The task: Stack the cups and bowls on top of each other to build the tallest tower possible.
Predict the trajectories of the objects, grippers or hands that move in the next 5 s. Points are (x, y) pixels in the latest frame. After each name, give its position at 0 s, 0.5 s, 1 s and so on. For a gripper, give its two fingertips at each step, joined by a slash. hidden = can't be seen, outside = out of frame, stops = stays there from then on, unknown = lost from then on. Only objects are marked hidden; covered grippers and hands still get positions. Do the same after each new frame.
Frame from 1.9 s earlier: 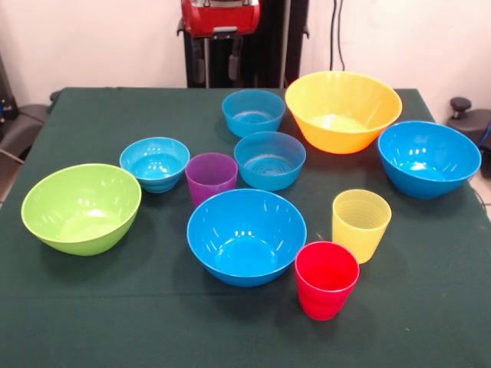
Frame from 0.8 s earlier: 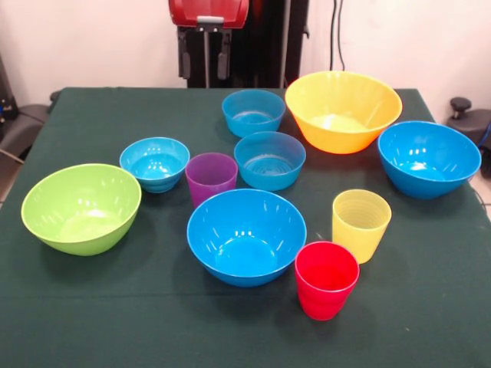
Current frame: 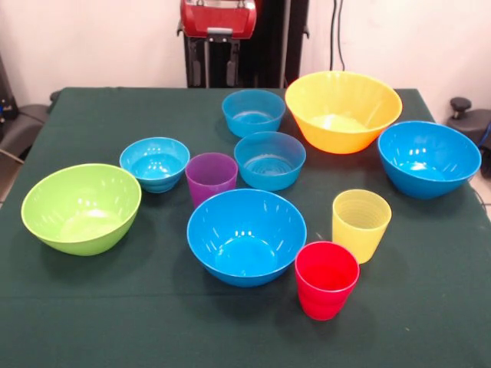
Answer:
gripper: (232, 85)/(206, 85) (260, 93)/(235, 95) (275, 92)/(252, 96) (274, 93)/(252, 96) (263, 94)/(241, 96) (255, 94)/(233, 96) (254, 95)/(232, 97) (247, 104)/(225, 106) (242, 107)/(220, 109) (240, 115)/(218, 116) (247, 125)/(225, 127)

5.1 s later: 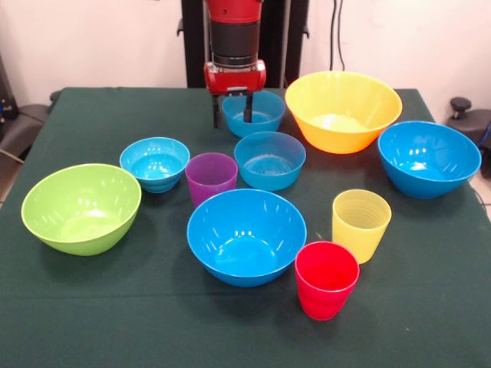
gripper: (247, 126)/(226, 128) (253, 127)/(232, 129) (249, 126)/(228, 128) (249, 126)/(228, 128) (249, 126)/(228, 128) (249, 126)/(228, 128) (248, 127)/(227, 129) (242, 125)/(221, 126) (240, 125)/(219, 125) (237, 125)/(216, 125) (233, 124)/(218, 124)

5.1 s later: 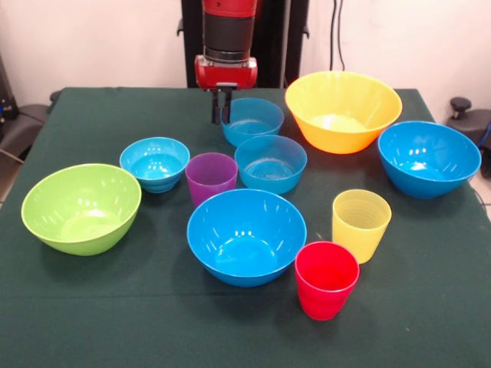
translucent blue bowl: (252, 123) (250, 124) (249, 124) (242, 120) (237, 110) (241, 102) (238, 99) (226, 96) (210, 94) (193, 102) (179, 108)
gripper: (227, 124)/(222, 124) (222, 123)/(222, 123) (221, 124)/(221, 124) (217, 114)/(217, 114) (210, 100)/(210, 100) (213, 89)/(213, 89) (213, 89)/(213, 89) (200, 84)/(200, 84) (181, 83)/(181, 83) (165, 89)/(165, 89) (145, 94)/(145, 94)

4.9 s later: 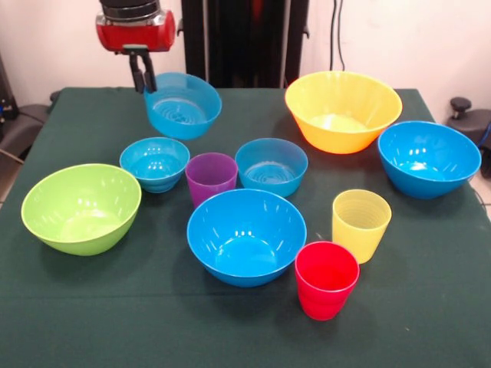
translucent blue bowl: (183, 106) (171, 114) (161, 123) (153, 132) (163, 140) (171, 143) (171, 143) (171, 143) (170, 143) (157, 146) (150, 149)
gripper: (150, 93)/(150, 93) (139, 103)/(139, 103) (129, 111)/(129, 111) (122, 121)/(122, 121) (131, 130)/(131, 130) (140, 133)/(140, 133) (140, 133)/(140, 133) (140, 133)/(140, 133) (138, 133)/(138, 133) (124, 137)/(124, 137) (118, 139)/(118, 139)

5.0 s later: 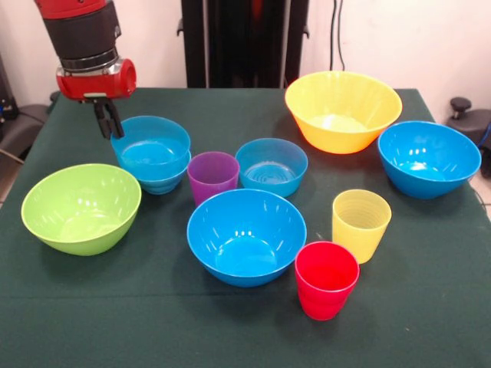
gripper: (119, 139)/(119, 139) (115, 139)/(115, 139) (126, 140)/(102, 140) (126, 139)/(101, 140) (132, 134)/(107, 134) (170, 119)/(144, 121) (201, 120)/(175, 123) (198, 124)/(173, 127) (201, 127)/(176, 128) (211, 122)/(186, 124) (217, 116)/(193, 117)

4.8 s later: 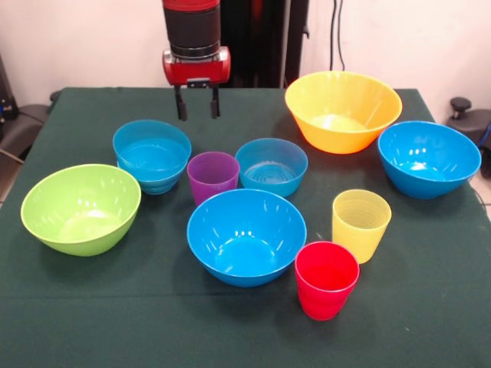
gripper: (215, 118)/(191, 120) (217, 112)/(194, 114) (225, 109)/(202, 110) (243, 111)/(220, 112) (245, 113)/(222, 114) (233, 112)/(209, 112) (232, 112)/(209, 112) (241, 115)/(219, 115) stops

